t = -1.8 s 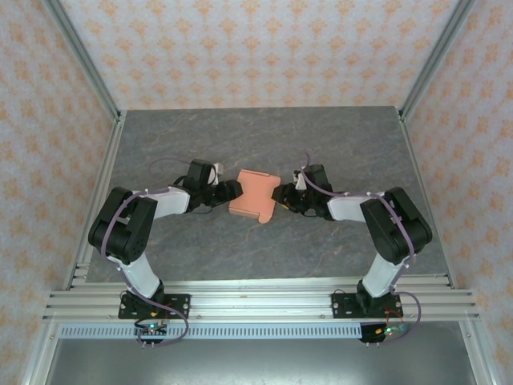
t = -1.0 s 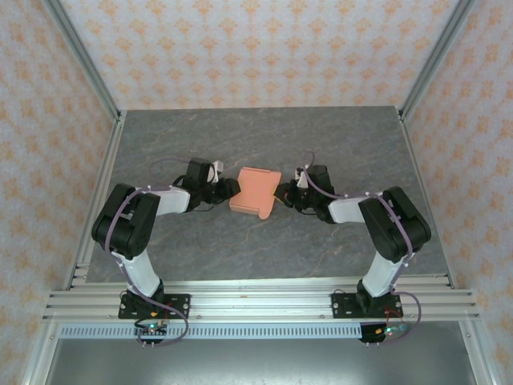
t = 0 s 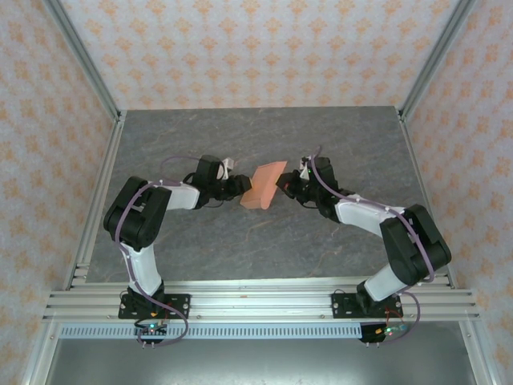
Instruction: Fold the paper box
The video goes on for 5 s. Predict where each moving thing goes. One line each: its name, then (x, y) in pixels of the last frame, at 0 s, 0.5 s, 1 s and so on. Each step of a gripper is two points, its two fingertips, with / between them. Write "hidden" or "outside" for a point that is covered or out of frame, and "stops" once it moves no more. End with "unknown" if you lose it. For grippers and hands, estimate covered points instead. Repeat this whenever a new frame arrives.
salmon-pink paper box: (263, 186) (265, 186) (267, 185) (267, 184) (267, 184) (268, 183) (267, 180) (270, 179) (274, 184) stops
robot's left gripper: (245, 190)/(253, 186) (247, 193)/(257, 188) (227, 195)/(245, 194) (240, 201)/(261, 214) (250, 190)/(269, 203) (254, 193)/(265, 200) (247, 186)/(257, 192) (255, 179)/(261, 187) (253, 186)/(257, 195) stops
robot's right gripper: (276, 182)/(276, 182) (272, 179)/(272, 179) (272, 179)/(272, 179) (270, 178)/(270, 178) (270, 178)/(270, 178) (270, 177)/(272, 178) (290, 163)/(299, 169) (302, 155)/(315, 151) (299, 170)/(308, 162) (298, 175)/(303, 170) (298, 169)/(298, 169)

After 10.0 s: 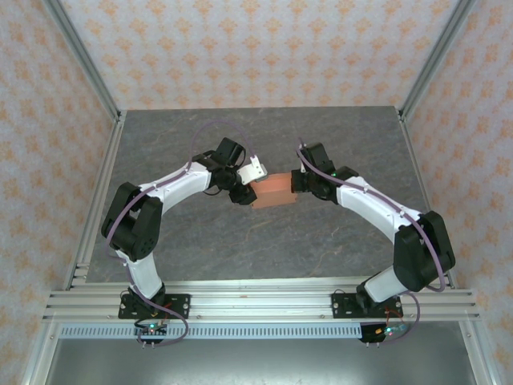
robot's left gripper: (249, 187)/(254, 197) (249, 187)/(254, 197) (248, 186)/(253, 196) (245, 183)/(252, 197) (241, 187)/(250, 201) (244, 175)/(251, 181) (246, 176)/(249, 178) (248, 176)/(248, 176) (252, 172)/(252, 172) stops

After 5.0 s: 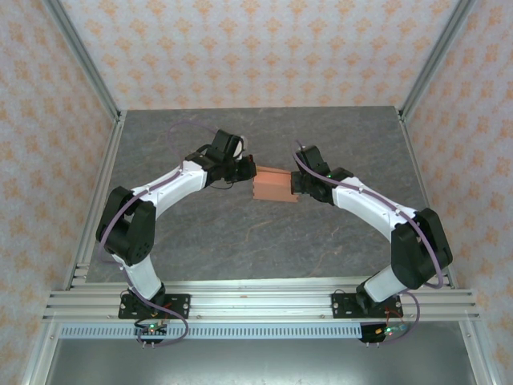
salmon-pink paper box: (276, 184) (276, 184) (275, 184) (273, 185) (272, 185) (270, 185) (269, 185) (268, 185) (267, 185) (266, 189) (266, 190)
robot's left gripper: (255, 172)/(255, 172) (255, 171)/(255, 171) (255, 171)/(255, 171) (249, 171)/(249, 171) (248, 172)/(248, 172) (246, 177)/(246, 177) (246, 178)/(246, 178) (242, 178)/(242, 178) stops
robot's right gripper: (301, 180)/(301, 180) (301, 180)/(301, 180) (301, 180)/(301, 180) (299, 181)/(299, 181) (297, 180)/(297, 180) (296, 180)/(296, 180) (294, 181)/(297, 181) (289, 187)/(300, 186) (282, 185)/(293, 184) (287, 174)/(299, 175) (284, 169)/(294, 172)

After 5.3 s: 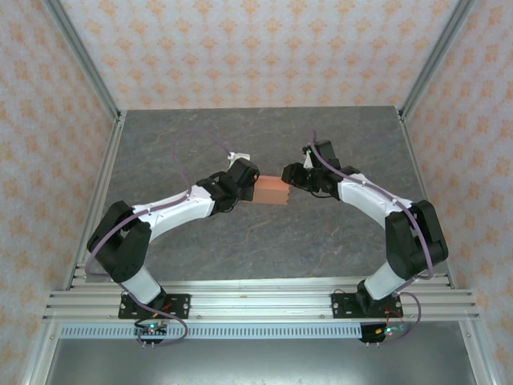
robot's left gripper: (242, 182)/(242, 182) (240, 182)/(243, 182) (238, 182)/(246, 184) (237, 183)/(249, 185) (231, 178)/(248, 181) (228, 173)/(243, 173) (233, 178)/(244, 177) (237, 182)/(244, 181) (238, 182)/(244, 181) (235, 187)/(243, 183) (240, 186)/(243, 185)

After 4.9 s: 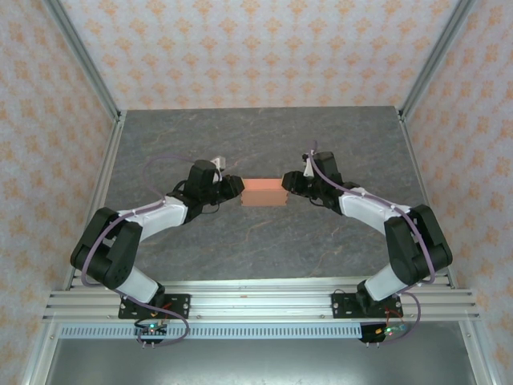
salmon-pink paper box: (264, 192) (264, 192) (265, 192) (265, 191) (266, 192) (266, 195) (267, 198) (266, 202) (266, 205) (263, 194) (261, 177)
robot's left gripper: (239, 186)/(243, 185) (240, 187)/(243, 186) (240, 187)/(243, 186) (238, 186)/(245, 182) (235, 187)/(246, 182) (241, 190)/(249, 187) (242, 199)/(250, 197) (240, 218)/(251, 216) (236, 205)/(249, 202) (239, 192)/(250, 189) (239, 174)/(250, 170)
robot's right gripper: (284, 181)/(290, 183) (286, 184)/(289, 185) (287, 182)/(288, 183) (285, 178)/(291, 181) (284, 180)/(293, 183) (283, 185)/(291, 188) (284, 196)/(291, 198) (285, 210)/(294, 211) (283, 199)/(294, 201) (277, 186)/(286, 189) (278, 164)/(286, 167)

